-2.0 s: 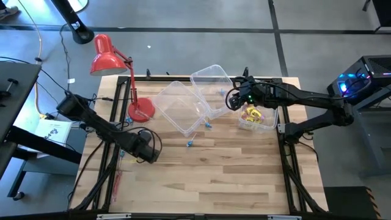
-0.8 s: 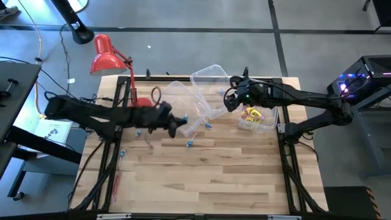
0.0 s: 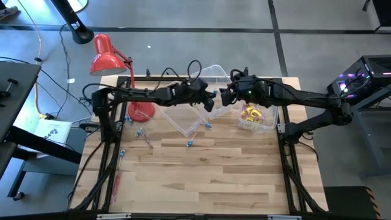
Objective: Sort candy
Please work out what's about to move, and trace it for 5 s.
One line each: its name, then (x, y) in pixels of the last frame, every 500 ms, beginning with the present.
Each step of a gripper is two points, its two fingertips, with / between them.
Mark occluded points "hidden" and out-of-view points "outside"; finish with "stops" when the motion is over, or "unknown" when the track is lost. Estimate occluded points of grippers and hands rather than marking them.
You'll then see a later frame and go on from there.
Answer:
blue lollipop: (214, 92) (217, 95) (221, 98) (223, 100) hidden hidden hidden hidden hidden hidden hidden
clear plastic container: (181, 108) (181, 108) (181, 108) (181, 108) (181, 108) (183, 107) (186, 104) stops
clear plastic container: (214, 91) (214, 91) (214, 91) (214, 91) (214, 91) (216, 90) (221, 89) stops
robot's left gripper: (215, 96)/(215, 96) (209, 96)/(213, 101) (190, 128)/(191, 136) (184, 150)/(185, 158) (189, 143)/(193, 148) (195, 138)/(199, 145) (196, 140)/(198, 147) (186, 156)/(186, 157) (188, 142)/(188, 142) (199, 107)/(199, 107) (202, 77)/(202, 77)
robot's right gripper: (220, 90)/(227, 86) (218, 91)/(225, 87) (213, 120)/(217, 112) (212, 121)/(216, 114) (210, 123)/(214, 116) (210, 123)/(214, 116) (210, 124)/(214, 116) (210, 124)/(214, 116) (206, 122)/(210, 114) (203, 109)/(206, 101) (208, 90)/(214, 82)

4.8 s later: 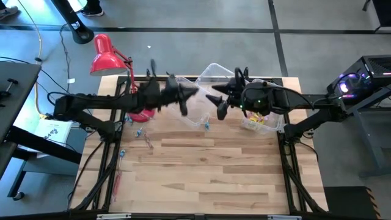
blue lollipop: (139, 131) (139, 131) (139, 131) (139, 131) hidden hidden hidden hidden hidden (182, 123) (199, 113)
robot's left gripper: (199, 89)/(199, 89) (213, 74)/(213, 74) (216, 78)/(220, 82) (197, 112)/(199, 118) (153, 137)/(158, 142) (137, 132)/(144, 135) (136, 130)/(142, 133) (142, 132)/(145, 132) (150, 129)/(150, 129) (186, 120)/(186, 120) (212, 86)/(213, 86)
robot's right gripper: (206, 95)/(212, 87) (208, 85)/(215, 78) (206, 89)/(212, 82) (206, 92)/(211, 84) (199, 97)/(205, 90) (196, 100)/(201, 93) (196, 100)/(201, 92) (196, 103)/(201, 95) (197, 104)/(202, 96) (205, 97)/(209, 89) (211, 91)/(215, 83)

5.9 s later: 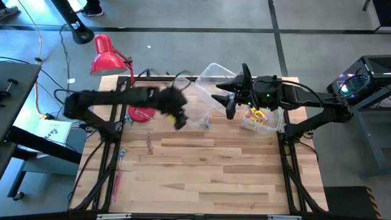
blue lollipop: (122, 155) (122, 155) (122, 155) hidden hidden hidden hidden (169, 130) (199, 99) (217, 81) (222, 84)
robot's left gripper: (184, 111)/(188, 118) (142, 148)/(147, 154) (125, 150)/(131, 155) (120, 153)/(126, 157) (118, 153)/(125, 156) (121, 158)/(127, 160) (142, 162)/(142, 162) (166, 138)/(166, 138) (203, 98)/(203, 98) (218, 76)/(219, 77) (207, 86)/(211, 91)
robot's right gripper: (212, 96)/(216, 87) (212, 95)/(216, 87) (208, 98)/(212, 89) (205, 101)/(209, 92) (204, 102)/(208, 94) (205, 103)/(208, 94) (205, 103)/(208, 95) (209, 96)/(212, 88) (221, 87)/(224, 77) (221, 88)/(224, 78) (221, 92)/(223, 82)

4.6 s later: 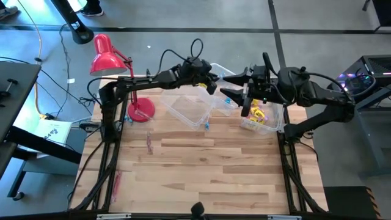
blue lollipop: (221, 77) (222, 86) (223, 94) (223, 94) (223, 94) (223, 94) (223, 94) (223, 94) (223, 94) hidden hidden
blue lollipop: (207, 125) (207, 125) (207, 125) hidden hidden hidden hidden hidden hidden hidden (214, 93)
robot's left gripper: (217, 77)/(218, 79) (200, 94)/(203, 100) (179, 131)/(182, 138) (165, 118)/(169, 124) (164, 118)/(168, 125) (165, 120)/(168, 126) (164, 120)/(168, 125) (164, 119)/(168, 125) (164, 118)/(168, 124) (165, 123)/(168, 129) (138, 132)/(144, 136)
robot's right gripper: (221, 89)/(224, 79) (221, 93)/(223, 83) (216, 102)/(219, 92) (211, 130)/(216, 126) (205, 129)/(212, 126) (204, 126)/(211, 124) (206, 126)/(211, 124) (215, 133)/(216, 132) (226, 98)/(228, 97) (217, 90)/(222, 87) (218, 87)/(225, 85)

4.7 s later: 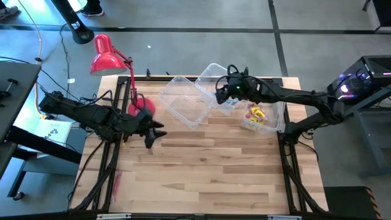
robot's left gripper: (164, 126)/(167, 133) (132, 127)/(139, 130) (130, 120)/(137, 118) (134, 123)/(140, 123) (123, 118)/(127, 121) (124, 116)/(126, 121) (128, 123)/(130, 127) (135, 125)/(137, 128) (125, 112)/(126, 115) (124, 108)/(126, 110) (128, 116)/(128, 116)
robot's right gripper: (217, 90)/(223, 86) (218, 88)/(225, 85) (217, 89)/(224, 86) (217, 92)/(223, 89) (217, 93)/(223, 89) (215, 97)/(221, 94) (213, 101)/(218, 98) stops

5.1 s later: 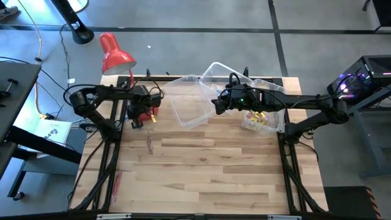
blue lollipop: (140, 126) (140, 126) (140, 126) (141, 127) (145, 128) hidden hidden hidden (152, 125) stops
robot's left gripper: (129, 116)/(129, 116) (125, 117)/(125, 117) (124, 114)/(124, 114) (131, 118)/(131, 118) (141, 126)/(141, 126) (147, 134)/(147, 134) (150, 120)/(150, 121) (140, 124)/(145, 130) (139, 128)/(144, 133) (142, 131)/(143, 132) (147, 133)/(148, 134)

